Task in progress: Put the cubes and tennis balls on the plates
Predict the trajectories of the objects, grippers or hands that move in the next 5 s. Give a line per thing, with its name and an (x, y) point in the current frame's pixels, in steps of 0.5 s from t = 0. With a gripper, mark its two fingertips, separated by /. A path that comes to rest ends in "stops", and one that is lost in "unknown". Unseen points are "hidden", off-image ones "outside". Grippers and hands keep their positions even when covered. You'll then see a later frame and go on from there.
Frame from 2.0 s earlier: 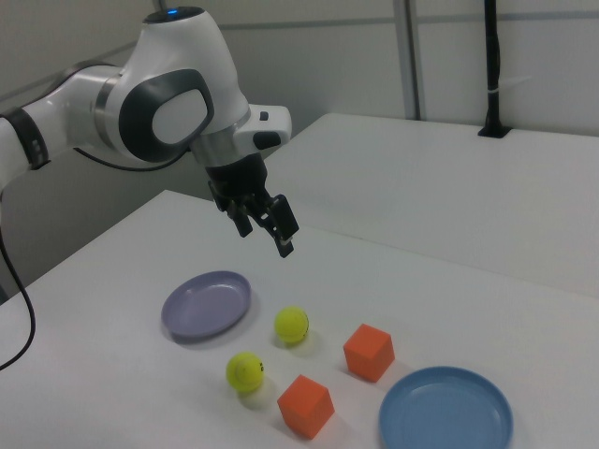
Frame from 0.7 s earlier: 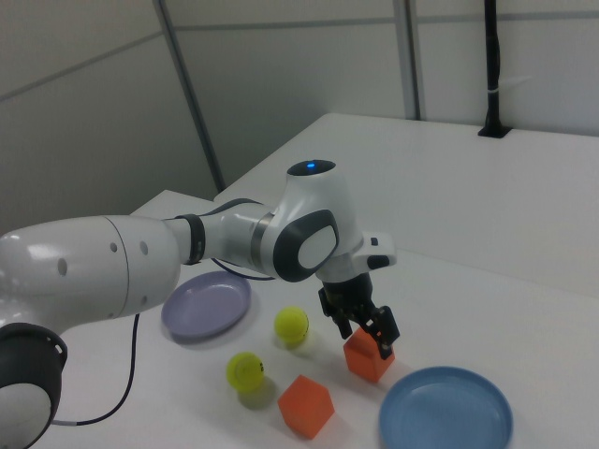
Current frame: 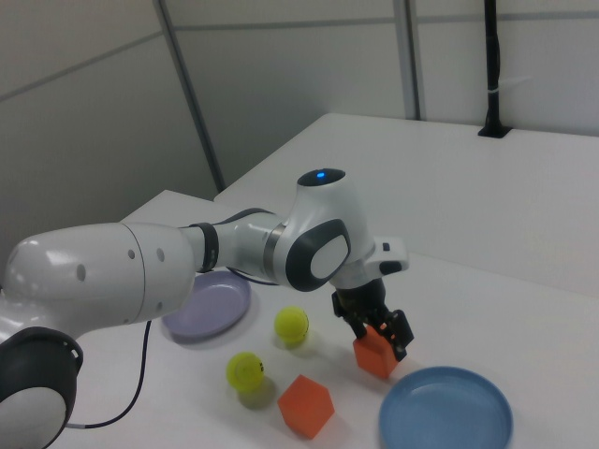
orange cube: (378, 351) (379, 350) (381, 348) (383, 339) (387, 328) (406, 357) (430, 397) (435, 405) stops
orange cube: (305, 406) (305, 406) (305, 406) (305, 406) (305, 406) (305, 406) (305, 406) (305, 406) (305, 406) (315, 377) (329, 339)
gripper: (399, 358)/(362, 341) (399, 356)/(363, 338) (396, 351)/(360, 332) (392, 366)/(357, 347) (396, 345)/(372, 333) (436, 391)/(409, 372) (448, 419)/(414, 394) (416, 380)/(376, 352) (330, 395)/(291, 374) (316, 437)/(280, 416) (330, 367)/(303, 352)

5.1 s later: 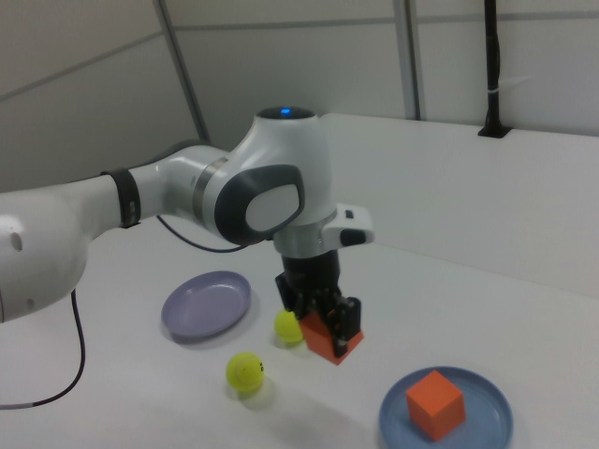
orange cube: (331, 331) (367, 348) (403, 364) (432, 377) stops
yellow tennis ball: (291, 325) (291, 325) (291, 325) (291, 325) (291, 325) (291, 325) (292, 325) (295, 325) (257, 313) (218, 301) (209, 297)
gripper: (339, 354)/(310, 339) (403, 381)/(374, 362) (431, 386)/(403, 367) (445, 408)/(410, 383) (436, 367)/(393, 337) (334, 314)/(295, 298) (306, 328)/(273, 317) (309, 334)/(286, 325) (245, 307)/(223, 299) (214, 300)/(194, 296) (222, 280)/(195, 274)

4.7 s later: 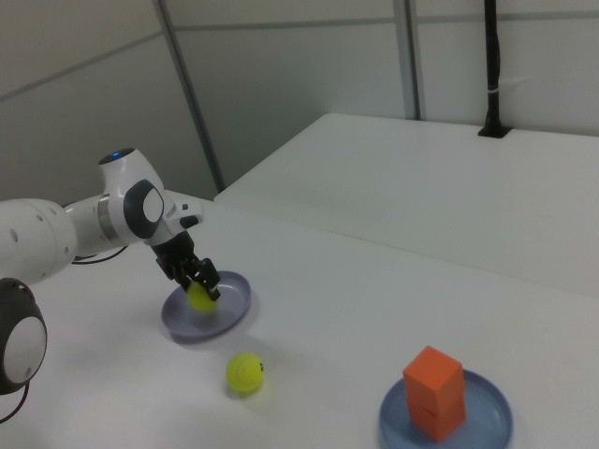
yellow tennis ball: (202, 296) (214, 299) hidden hidden hidden hidden hidden hidden (215, 299) (222, 295) (232, 289)
yellow tennis ball with logo: (245, 372) (245, 372) (242, 375) (238, 378) (236, 377) (236, 373) (231, 366) (207, 333) (183, 301) (183, 298) (194, 307)
gripper: (215, 298)/(193, 293) (238, 276)/(211, 270) (279, 349)/(248, 336) (266, 374)/(233, 363) (246, 393)/(215, 383) (231, 388)/(213, 383) (253, 371)/(217, 365) (259, 379)/(233, 375) (208, 302)/(184, 303) (205, 299)/(181, 300) (206, 290)/(173, 290)

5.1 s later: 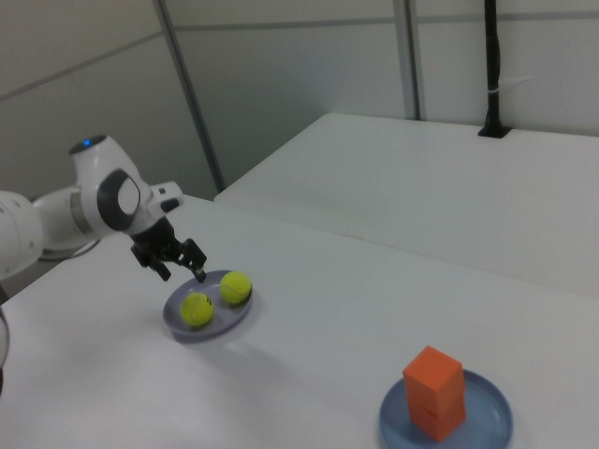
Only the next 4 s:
gripper: (201, 279)/(169, 277) (222, 251)/(192, 240) (230, 258)/(203, 241) (256, 262)/(227, 244) (264, 260)/(234, 240) (265, 259)/(233, 240) (264, 263)/(226, 249) stops

